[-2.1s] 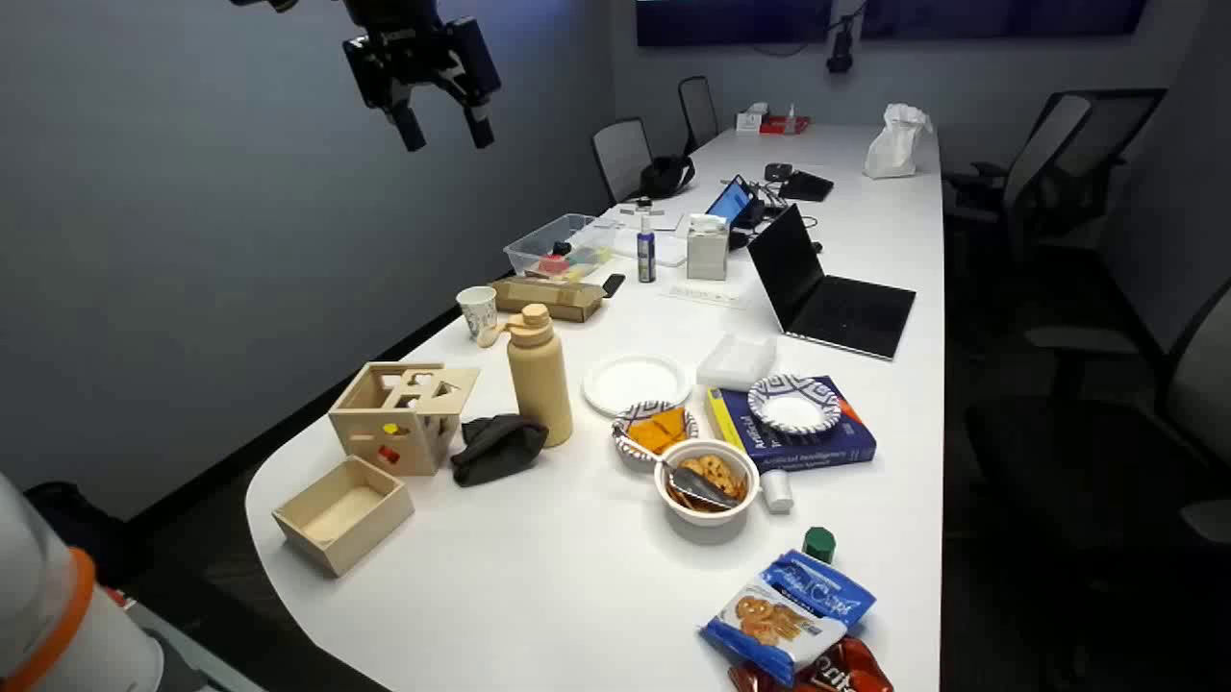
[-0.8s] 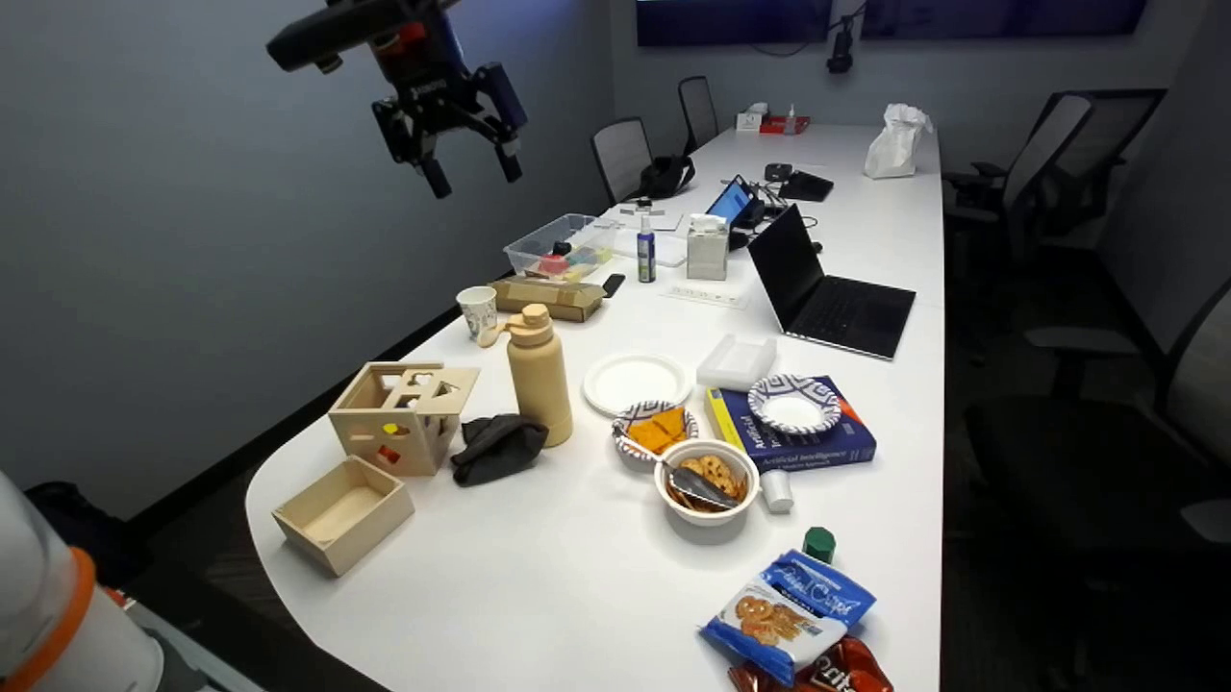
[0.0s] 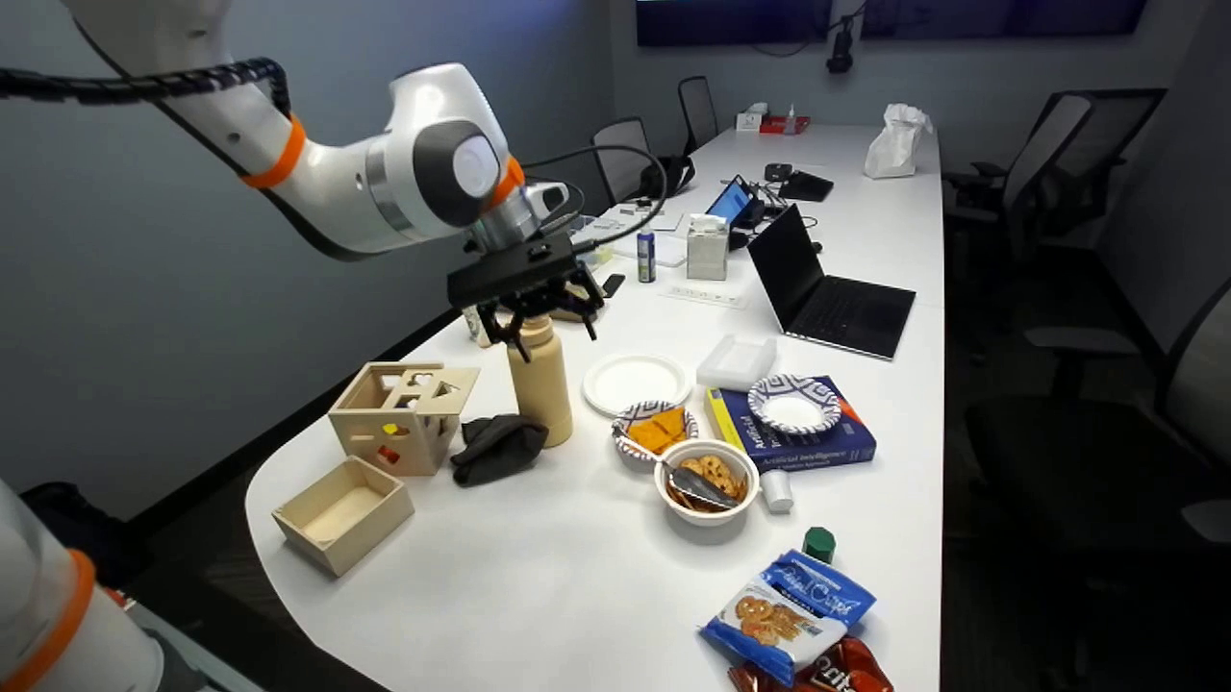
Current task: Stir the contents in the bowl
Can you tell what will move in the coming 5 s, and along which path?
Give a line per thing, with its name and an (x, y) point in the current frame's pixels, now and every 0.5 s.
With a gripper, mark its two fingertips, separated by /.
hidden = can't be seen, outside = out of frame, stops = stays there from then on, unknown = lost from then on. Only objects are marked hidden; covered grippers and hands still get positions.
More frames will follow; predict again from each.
metal serving spoon: (685, 479) (685, 479) (685, 479) (685, 479) (685, 479) (685, 479) (685, 479) (685, 479) (685, 477) (669, 489) (662, 492)
white bowl of pretzels: (706, 482) (706, 482) (706, 482) (706, 482) (706, 482) (706, 482) (706, 482) (706, 482) (706, 482) (692, 500) (689, 504)
gripper: (592, 337)/(533, 359) (611, 406)/(553, 428) (625, 420)/(571, 441) (642, 420)/(591, 443) (642, 422)/(592, 445) (642, 439)/(592, 461) (649, 436)/(601, 461) (651, 426)/(606, 453) (646, 437)/(626, 451) (641, 441)/(640, 442) (640, 436)/(639, 437)

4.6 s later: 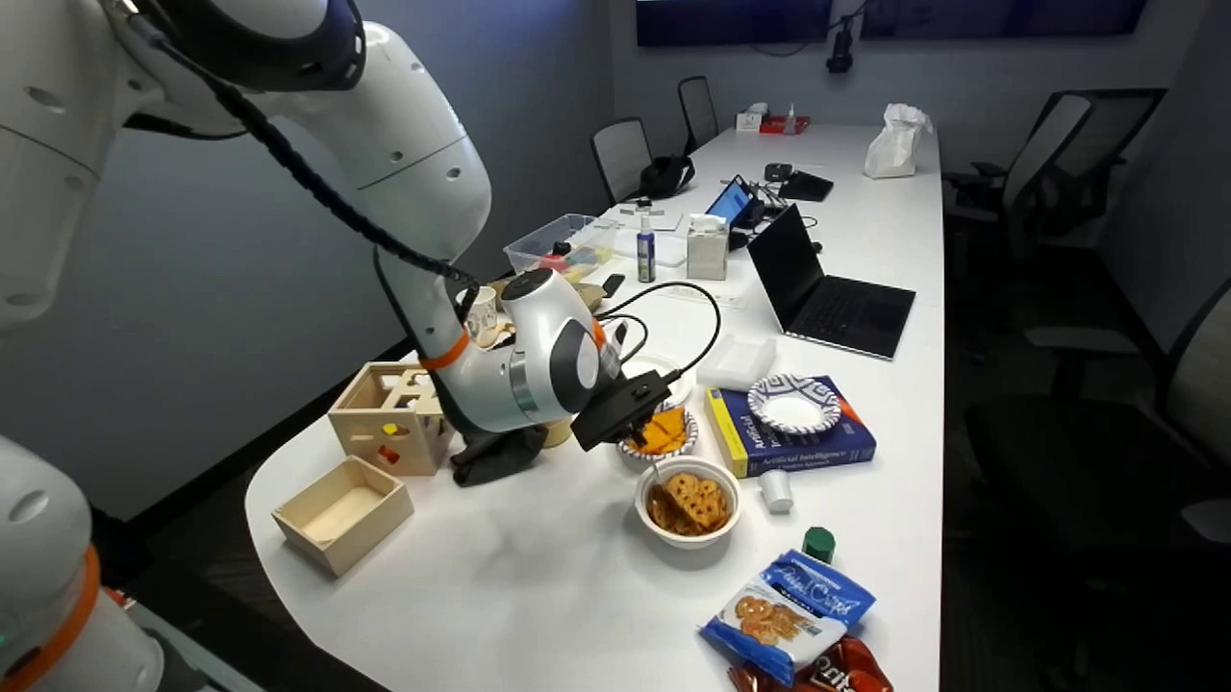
metal serving spoon: (665, 492) (661, 492) (654, 485) (629, 432) hidden hidden hidden hidden hidden hidden hidden
gripper: (641, 441)/(639, 442) (639, 435)/(638, 436) (632, 439)/(630, 440) (616, 399)/(615, 400) (566, 377)/(565, 378) (584, 370)/(583, 371) (585, 358)/(584, 359) (588, 353)/(586, 354) (598, 345)/(597, 346) (618, 344)/(617, 345) (624, 366)/(622, 366)

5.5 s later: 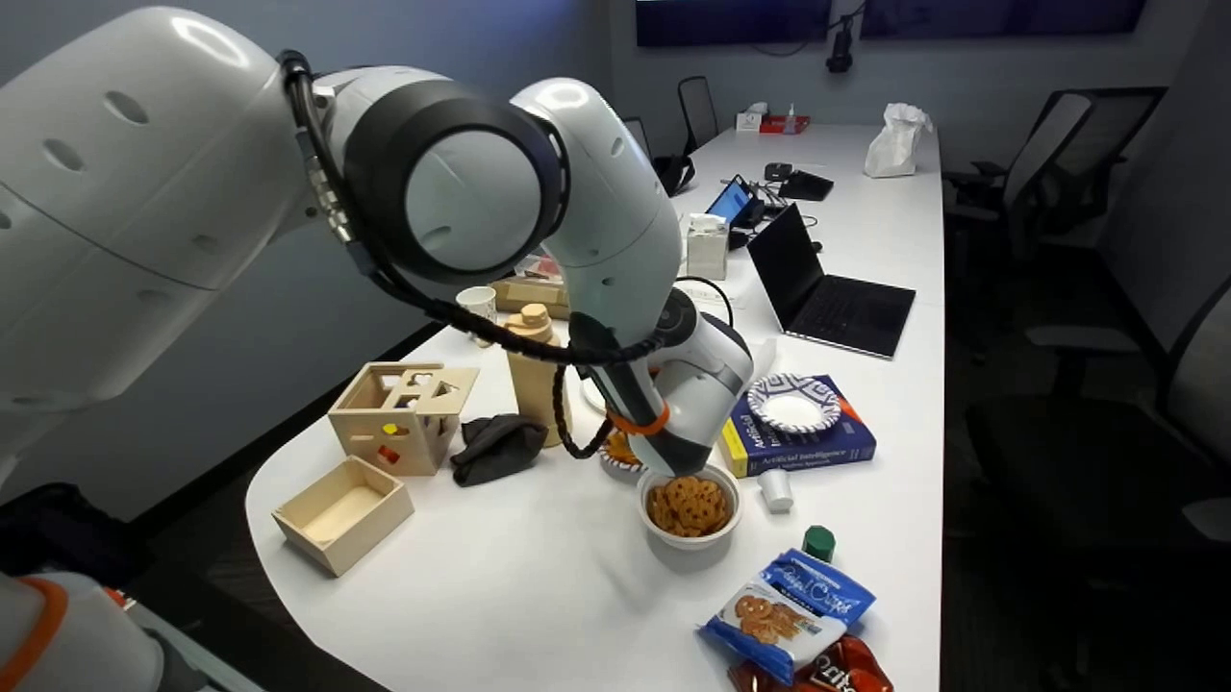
patterned paper bowl of orange chips: (640, 444) (637, 442) (639, 447) (633, 451) (623, 452) (622, 452) (621, 452) (610, 456) (609, 456) (608, 456) hidden
gripper: (605, 367)/(603, 368) (606, 356)/(604, 356) (618, 355)/(617, 356) (600, 371)/(598, 371) (585, 365)/(584, 365) (601, 348)/(599, 349) (595, 373)/(594, 374) (573, 381)/(571, 382) (567, 372)/(565, 373) (559, 355)/(558, 356) (574, 350)/(572, 351)

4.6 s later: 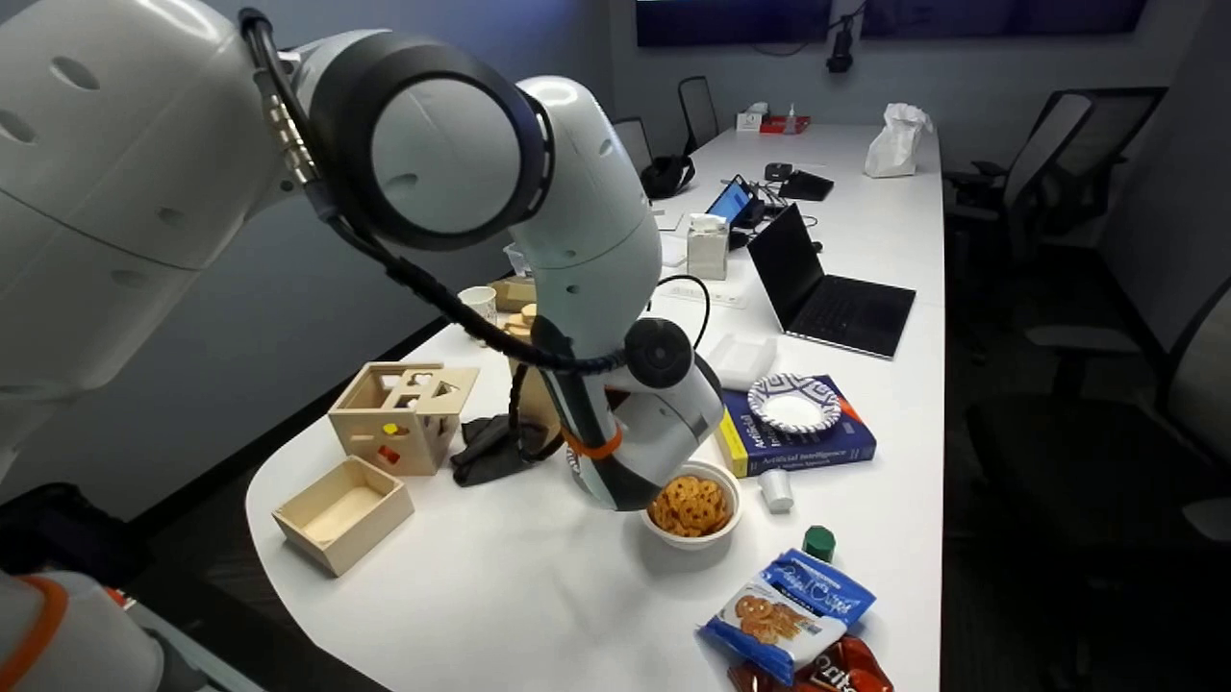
gripper: (560, 351)/(558, 351) (576, 353)/(574, 354) (578, 362)/(576, 362) (587, 364)/(585, 365) (590, 362)/(589, 363) (599, 367)/(598, 367) (577, 365)/(575, 366) (579, 354)/(578, 355) (595, 367)/(594, 367) stops

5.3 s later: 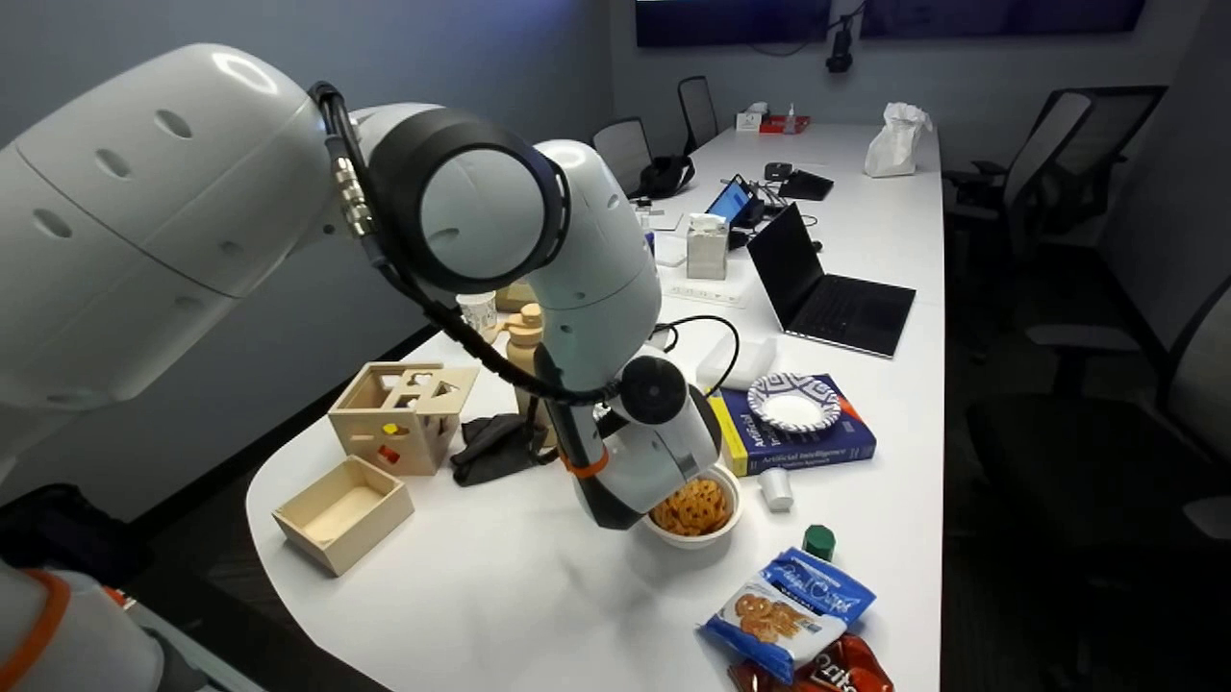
metal serving spoon: hidden hidden hidden hidden hidden hidden (670, 455) (672, 471) (674, 480) stops
gripper: (597, 361)/(596, 361) (613, 354)/(611, 355) (632, 363)/(630, 363) (624, 353)/(623, 354) (616, 336)/(614, 337) (639, 360)/(637, 360) (650, 383)/(648, 383) (657, 403)/(656, 403) (662, 414)/(660, 415) (661, 422)/(656, 423) (662, 424)/(655, 427)

